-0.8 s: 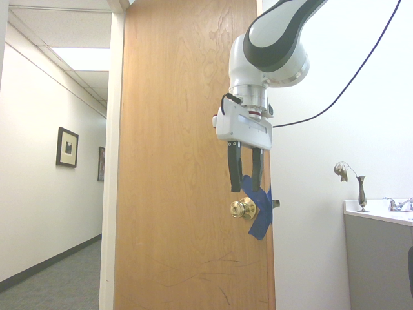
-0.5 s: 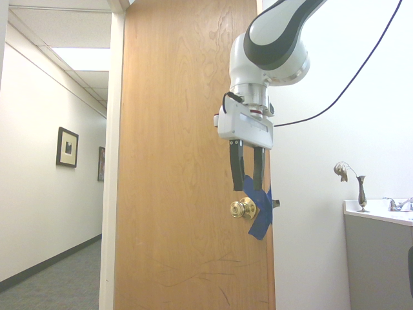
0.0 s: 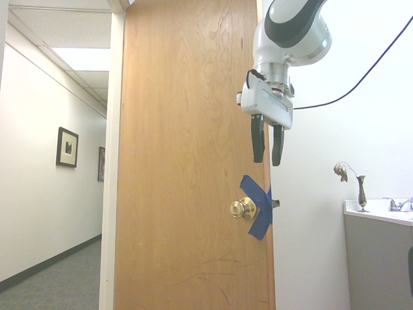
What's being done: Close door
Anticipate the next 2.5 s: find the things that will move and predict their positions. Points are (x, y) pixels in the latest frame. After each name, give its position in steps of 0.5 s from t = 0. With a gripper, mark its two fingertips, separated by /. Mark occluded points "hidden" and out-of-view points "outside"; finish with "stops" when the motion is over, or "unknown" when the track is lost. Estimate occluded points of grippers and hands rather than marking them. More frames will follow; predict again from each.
wooden door: (194, 158) (194, 158) (194, 158) (180, 158) (115, 156) (62, 155)
robot gripper: (258, 161)/(276, 165) (261, 164)/(279, 169) (264, 167)/(283, 173) (257, 169)/(278, 176) (213, 168)/(237, 172) (177, 167)/(205, 169)

